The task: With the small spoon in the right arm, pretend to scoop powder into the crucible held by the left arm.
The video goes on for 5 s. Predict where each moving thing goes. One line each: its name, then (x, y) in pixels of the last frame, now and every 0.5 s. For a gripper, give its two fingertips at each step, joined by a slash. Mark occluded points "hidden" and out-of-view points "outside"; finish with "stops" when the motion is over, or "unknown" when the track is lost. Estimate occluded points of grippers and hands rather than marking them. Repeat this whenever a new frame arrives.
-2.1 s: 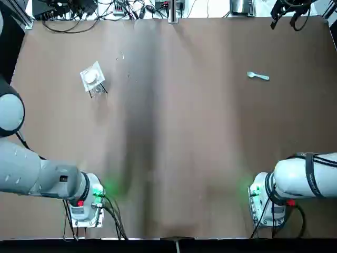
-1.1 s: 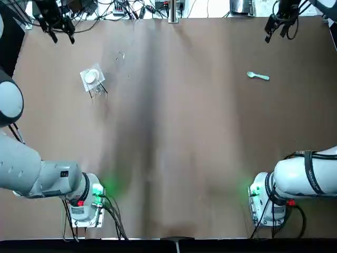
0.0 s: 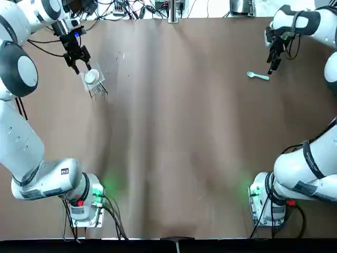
small white crucible: (91, 77) (91, 77) (91, 77) (91, 77) (91, 77) (91, 77) (92, 75) (100, 68) (113, 60) (127, 58) (142, 57)
small pale blue spoon: (258, 76) (258, 76) (258, 76) (258, 76) (258, 76) (259, 75) (254, 79) (238, 83) (219, 86) (199, 93) (182, 99)
left gripper: (78, 73)/(90, 70) (80, 79)/(89, 75) (82, 81)/(88, 78) (83, 81)/(89, 79) (84, 82)/(89, 79) (85, 81)/(88, 80) (88, 79)/(90, 77) (96, 72)/(98, 70) (109, 65)/(111, 63) (123, 63)/(125, 61) (138, 62)/(140, 60)
right gripper: (269, 74)/(275, 69) (263, 79)/(268, 75) (265, 75)/(271, 72) (263, 81)/(268, 80) (262, 79)/(267, 78) (264, 78)/(266, 76) (259, 82)/(261, 79) (242, 86)/(243, 83) (221, 90)/(222, 88) (201, 97)/(203, 95) (183, 103)/(186, 102)

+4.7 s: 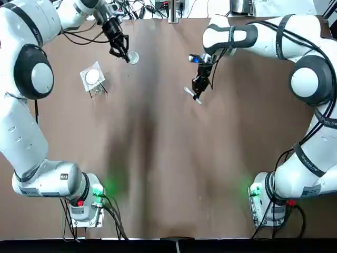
small white crucible: (132, 57) (147, 56) (149, 56) (149, 56) (153, 57) (161, 58) (166, 58) (167, 58) (167, 58) (167, 57) (152, 53)
small pale blue spoon: (193, 95) (177, 101) (178, 99) (183, 94) (181, 77) (174, 66) (170, 61) (169, 59) (169, 57) (176, 56) (196, 58)
left gripper: (127, 62)/(130, 61) (143, 62)/(145, 60) (145, 62)/(147, 60) (145, 61)/(147, 60) (150, 62)/(152, 61) (157, 64)/(159, 62) (163, 64)/(165, 62) (163, 64)/(165, 62) (164, 63)/(166, 62) (164, 62)/(166, 60) (148, 59)/(150, 57)
right gripper: (194, 99)/(196, 98) (178, 105)/(180, 104) (178, 103)/(181, 102) (182, 98)/(185, 97) (180, 80)/(183, 79) (173, 69)/(176, 69) (168, 65)/(172, 65) (167, 63)/(170, 64) (167, 60)/(170, 61) (175, 56)/(178, 58) (196, 58)/(198, 59)

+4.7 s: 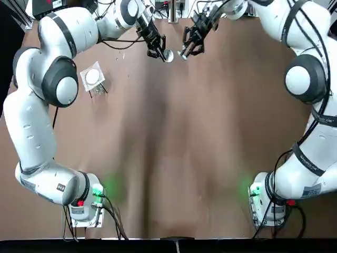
small white crucible: (167, 56) (139, 50) (110, 45) (97, 59) (92, 69) (92, 75) stops
small pale blue spoon: (182, 55) (208, 61) (234, 66) (246, 71) (253, 75) (256, 77) stops
left gripper: (164, 62)/(166, 60) (134, 56)/(136, 54) (105, 51)/(107, 48) (92, 63)/(94, 61) (87, 73)/(90, 70) (85, 78)/(90, 73) (80, 72)/(89, 64) (73, 57)/(86, 52) (82, 41)/(98, 40) (77, 26)/(94, 28) (69, 19)/(88, 22)
right gripper: (181, 55)/(184, 57) (208, 61)/(211, 62) (235, 68)/(238, 66) (250, 74)/(251, 71) (257, 77)/(258, 75) (260, 80)/(262, 77) (262, 83)/(264, 78) (259, 77)/(261, 70) (253, 64)/(257, 58) (263, 48)/(269, 42) (270, 28)/(282, 20)

